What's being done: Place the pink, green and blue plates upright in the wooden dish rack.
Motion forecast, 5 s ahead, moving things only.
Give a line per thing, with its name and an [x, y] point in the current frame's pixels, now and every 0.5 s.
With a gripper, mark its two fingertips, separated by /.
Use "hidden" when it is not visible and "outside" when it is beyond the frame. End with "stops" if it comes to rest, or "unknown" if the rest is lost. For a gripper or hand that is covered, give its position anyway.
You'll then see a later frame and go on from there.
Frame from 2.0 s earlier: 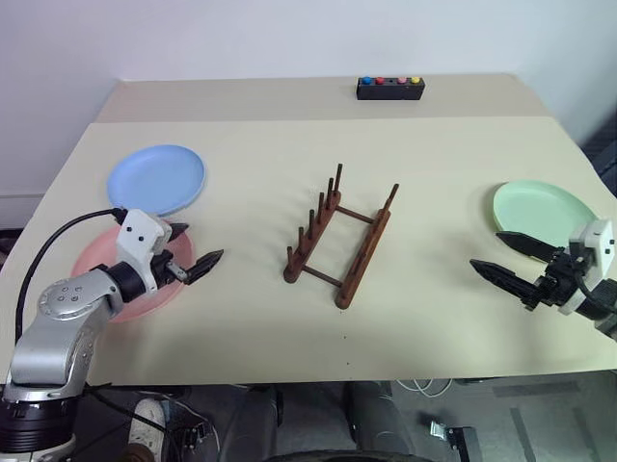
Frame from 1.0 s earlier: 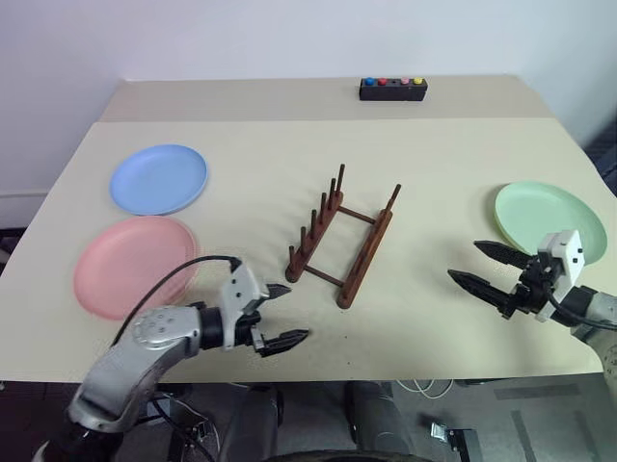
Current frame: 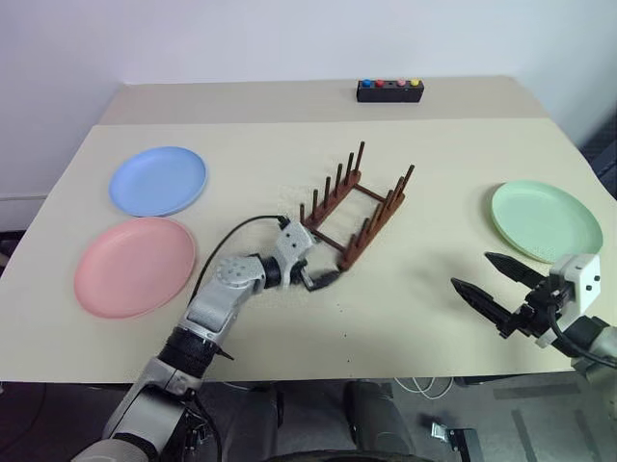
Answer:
wooden dish rack: [356, 211] [363, 206] [370, 200] [382, 213] [404, 227] [404, 226] [403, 225] [402, 223] [399, 217] [396, 210] [396, 208]
left gripper: [322, 241]/[341, 272] [330, 241]/[344, 263] [337, 241]/[347, 254] [339, 249]/[347, 260] [345, 254]/[352, 269] [345, 252]/[350, 268] [332, 254]/[336, 266] [328, 264]/[332, 268] [339, 258]/[342, 261] [342, 249]/[345, 252] [333, 245]/[337, 249]
right gripper: [484, 253]/[450, 279] [463, 260]/[431, 288] [441, 267]/[412, 297] [436, 269]/[408, 299] [435, 270]/[407, 303] [436, 269]/[407, 302] [450, 281]/[437, 296] [461, 278]/[458, 282] [452, 261]/[450, 264] [445, 249]/[442, 252] [441, 255]/[438, 259]

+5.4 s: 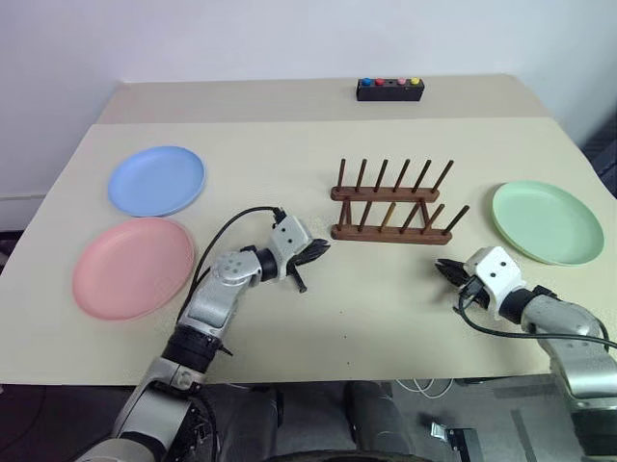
pink plate: [134, 268] [134, 268] [131, 269] [126, 267] [147, 248] [200, 177] [307, 124] [328, 116] [344, 98] [361, 79] [448, 86]
blue plate: [157, 180] [157, 180] [154, 180] [153, 179] [156, 163] stops
left gripper: [327, 242]/[331, 245] [213, 201]/[244, 217] [102, 218]/[141, 222] [74, 259]/[98, 254] [91, 256]/[99, 251] [136, 166]/[140, 162] [246, 95]/[250, 92] [261, 88]/[266, 86] [195, 57]/[226, 48] [129, 25]/[185, 10] [205, 158]/[248, 171]
right gripper: [438, 259]/[435, 264] [394, 246]/[379, 282] [369, 245]/[354, 292] [364, 250]/[352, 299] [364, 252]/[353, 302] [354, 215]/[336, 268] [332, 151]/[318, 204] [321, 170]/[315, 207] [332, 162]/[331, 186] [344, 154]/[346, 166] [430, 134]/[446, 132]

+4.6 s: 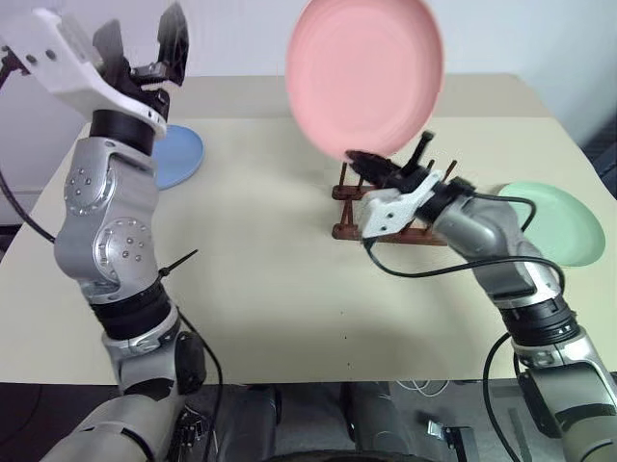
pink plate: [364, 75] [469, 89] [472, 123] [468, 142] [466, 149] [465, 172] stops
green plate: [549, 223] [549, 223] [549, 223] [549, 223] [549, 223] [549, 223] [549, 223] [549, 223] [569, 154] [604, 38] [478, 38]
left gripper: [116, 19]/[177, 2] [228, 193]/[265, 213] [255, 223]/[286, 247] [260, 225]/[291, 249] [261, 227]/[293, 251] [263, 228]/[295, 253] [282, 238]/[309, 269] [316, 258]/[335, 300] [326, 260]/[345, 303] [328, 254]/[349, 298] [306, 225]/[333, 263]
right gripper: [346, 152]/[349, 162] [451, 129]/[470, 124] [473, 142]/[496, 142] [474, 151]/[495, 151] [480, 147]/[500, 148] [491, 138]/[512, 134] [548, 184]/[520, 198] [540, 226]/[506, 249] [546, 179]/[537, 186] [576, 78]/[586, 73] [466, 79]/[491, 71]

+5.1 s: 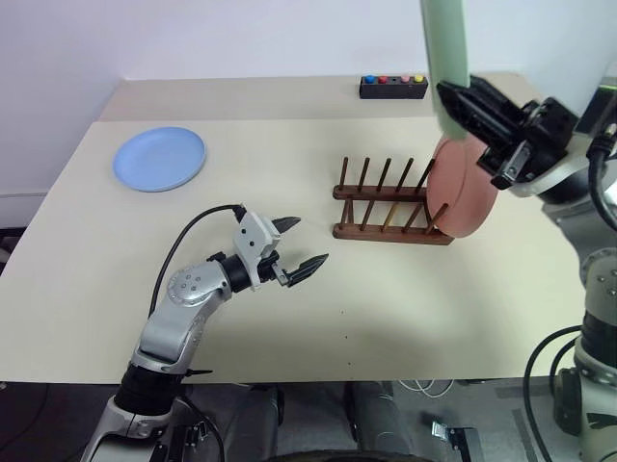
green plate: [444, 43] [413, 118] [412, 144] [411, 166] [414, 171] stops
blue plate: [156, 159] [156, 159] [156, 159] [156, 159] [156, 159] [157, 158] [157, 156] [163, 161] [213, 117] [262, 73] [320, 78]
left gripper: [301, 218]/[329, 254] [299, 222]/[326, 256] [298, 223]/[325, 258] [297, 225]/[324, 260] [296, 225]/[323, 260] [201, 171]/[237, 183] [118, 179]/[137, 178] [127, 179]/[132, 180] [158, 126]/[163, 125] [189, 73]/[194, 69] [242, 61]/[248, 59]
right gripper: [437, 85]/[465, 76] [414, 125]/[437, 125] [414, 132]/[434, 134] [414, 125]/[437, 126] [418, 124]/[453, 111] [378, 139]/[347, 198] [342, 154]/[321, 213] [347, 163]/[326, 218] [341, 150]/[322, 207] [335, 137]/[318, 195] [326, 149]/[324, 192]

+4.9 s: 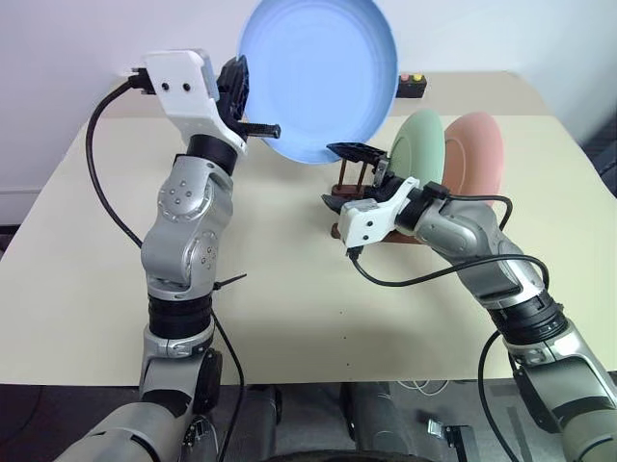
blue plate: [317, 75] [330, 88] [327, 88] [340, 84] [357, 83] [360, 111] [363, 138] [363, 169] stops
left gripper: [238, 59]/[244, 56] [256, 71]/[262, 69] [183, 35]/[238, 13] [193, 104]/[234, 106] [266, 209]/[297, 238] [270, 213]/[301, 243] [274, 217]/[304, 247] [278, 219]/[308, 250] [277, 218]/[307, 248] [266, 216]/[296, 245] [228, 225]/[260, 250]
right gripper: [326, 145]/[322, 196] [327, 165]/[332, 176] [324, 163]/[330, 175] [333, 142]/[347, 147] [345, 119]/[370, 116] [351, 127]/[375, 126] [357, 135]/[379, 136] [354, 139]/[382, 140] [369, 143]/[405, 124] [421, 176]/[461, 131] [470, 261]/[503, 228]

